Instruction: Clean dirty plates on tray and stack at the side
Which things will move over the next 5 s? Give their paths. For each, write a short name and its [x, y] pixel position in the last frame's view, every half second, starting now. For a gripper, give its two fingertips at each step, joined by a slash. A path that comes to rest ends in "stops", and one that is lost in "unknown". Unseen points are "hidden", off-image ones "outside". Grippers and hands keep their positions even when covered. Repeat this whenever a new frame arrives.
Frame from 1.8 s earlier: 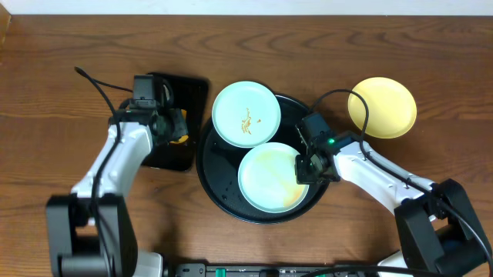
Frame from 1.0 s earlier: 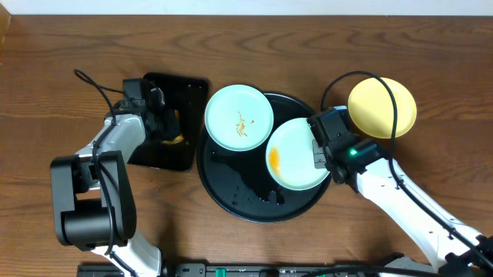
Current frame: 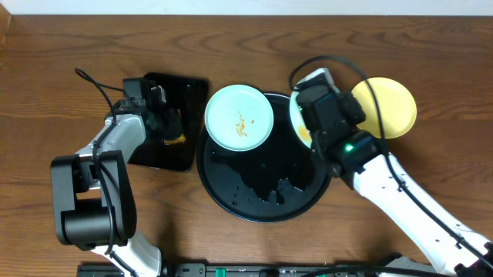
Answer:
pale green plate with orange sauce: [317, 112] [313, 114] [326, 108] [360, 102] [383, 105] stops
robot's left gripper: [164, 129]/[181, 124] [164, 129]/[181, 124] [164, 129]/[181, 125] [164, 130]/[181, 126] [164, 131]/[181, 126] [160, 130]/[185, 124] [156, 119]/[177, 114] [174, 120]/[176, 120] [161, 129]/[188, 126] [167, 123]/[182, 121] [173, 125]/[174, 125]
robot's right gripper: [338, 96]/[338, 96] [326, 95]/[326, 95] [340, 95]/[340, 95] [408, 99]/[408, 99] [420, 116]/[420, 116] [386, 103]/[399, 108] [310, 114]/[326, 113] [302, 120]/[314, 118] [298, 121]/[313, 119] stops

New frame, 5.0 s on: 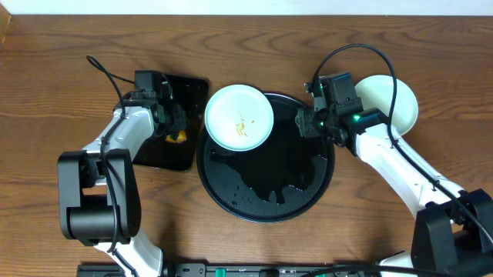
mint plate with orange streaks: [239, 118] [239, 118] [236, 120] [236, 123] [236, 135] [236, 134] [236, 133] [236, 133] [236, 133] [249, 137] [260, 154]
yellow and green sponge: [176, 126] [173, 124] [172, 117] [172, 111] [163, 89] [158, 82] [156, 76] [141, 50] [137, 48] [157, 89] [175, 117]
robot's left gripper: [173, 124]/[174, 124] [169, 122]/[170, 122] [168, 112]/[169, 112] [167, 108]/[169, 108] [158, 87]/[159, 87] [152, 82]/[154, 82] [151, 76]/[153, 76] [135, 49]/[136, 49] [132, 51]/[133, 51] [149, 93]/[150, 93] [172, 117]/[174, 116]
robot's right gripper: [297, 119]/[313, 117] [283, 118]/[296, 117] [268, 121]/[280, 120] [266, 123]/[274, 123] [267, 127]/[267, 127] [267, 126]/[267, 126] [267, 126]/[267, 126] [267, 126]/[267, 126] [267, 126]/[267, 126] [281, 129]/[281, 129] [294, 148]/[294, 148]

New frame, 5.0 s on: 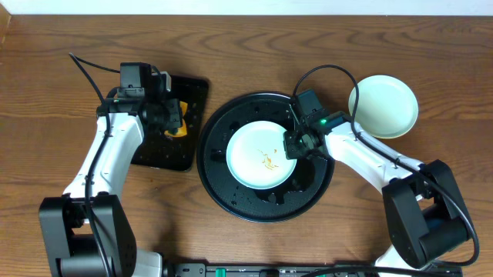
mint plate with orange streaks: [261, 155] [261, 155] [259, 157] [259, 157] [259, 158] [259, 158] [258, 158] [256, 160] [254, 162] [251, 164] [261, 143]
yellow and green sponge: [176, 119] [181, 119] [242, 135] [269, 157] [274, 161] [265, 158] [248, 149] [236, 143] [226, 137] [215, 132] [194, 132]
robot's left gripper: [173, 116]/[175, 116] [180, 116]/[181, 115] [240, 133]/[241, 133] [268, 155]/[269, 155] [277, 157]/[279, 157] [265, 159]/[267, 159] [242, 143]/[243, 143] [228, 125]/[230, 124] [223, 130]/[224, 130] [211, 129]/[212, 129] [191, 130]/[192, 129]
robot's right gripper: [294, 148]/[294, 148] [294, 149]/[294, 149] [291, 150]/[291, 150] [291, 150]/[291, 150] [292, 150]/[292, 150] [292, 151]/[292, 151] [292, 151]/[292, 151] [287, 151]/[294, 150] [284, 156]/[290, 156] [283, 156]/[283, 156] [291, 126]/[291, 126]

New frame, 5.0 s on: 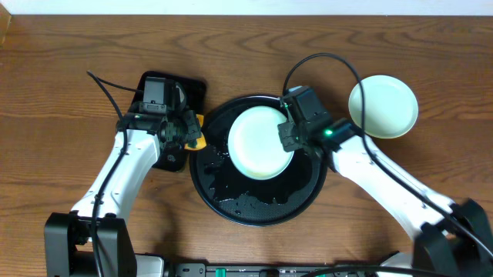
mint plate with orange streaks: [261, 143] [278, 120] [282, 112] [290, 102] [306, 91] [351, 100] [373, 103] [380, 102] [382, 104] stops
yellow and green sponge: [194, 132] [188, 127] [176, 122] [169, 118] [169, 117] [179, 120] [177, 119] [182, 119] [187, 120] stops
robot's left gripper: [191, 130]/[192, 129] [181, 123]/[182, 122] [160, 118]/[162, 118] [161, 111]/[162, 111] [166, 114]/[167, 114] [178, 117]/[179, 117] [179, 115]/[180, 115] [186, 117]/[187, 117] [187, 117]/[197, 118] [172, 104]/[188, 106] [175, 116]/[187, 117]
robot's right gripper: [291, 126]/[291, 126] [310, 101]/[310, 101] [304, 89]/[304, 89] [304, 85]/[304, 85] [337, 83]/[337, 83] [396, 102]/[396, 102] [407, 113]/[407, 113] [429, 113]/[429, 113] [415, 105]/[427, 114] [388, 116]/[400, 122] [379, 125]/[386, 129]

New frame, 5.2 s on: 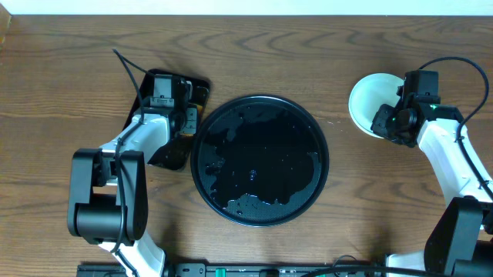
yellow and green sponge: [189, 120] [184, 117] [181, 116] [181, 116] [180, 115] [176, 114] stops
robot's left gripper: [182, 118]/[185, 119] [176, 108]/[178, 108] [162, 105]/[184, 108] [174, 107]/[180, 108] [170, 109]/[189, 111] [159, 103]/[188, 106] [153, 164]/[184, 161] [138, 171]/[173, 168] [129, 174]/[171, 172] stops
robot's right gripper: [379, 126]/[385, 129] [380, 128]/[384, 130] [380, 128]/[384, 130] [380, 129]/[384, 131] [380, 129]/[384, 131] [370, 120]/[386, 125] [347, 141]/[383, 146] [367, 134]/[410, 138] [377, 156]/[423, 161] [376, 164]/[421, 169] [382, 160]/[429, 163]

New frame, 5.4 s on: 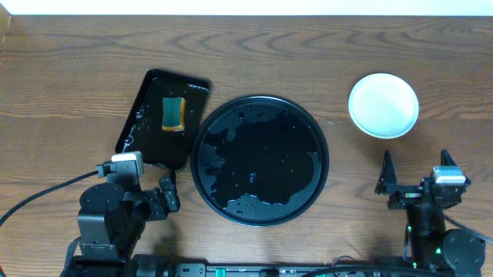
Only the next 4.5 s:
robot's left gripper: [129, 175]/[171, 172] [129, 175]/[171, 173] [129, 175]/[171, 173] [129, 175]/[171, 173] [129, 177]/[171, 175] [130, 168]/[170, 166] [131, 161]/[170, 158] [127, 156]/[166, 152] [133, 159]/[172, 156] [133, 159]/[172, 156]
robot's right gripper: [387, 151]/[440, 151] [370, 151]/[418, 149] [361, 158]/[404, 156] stops

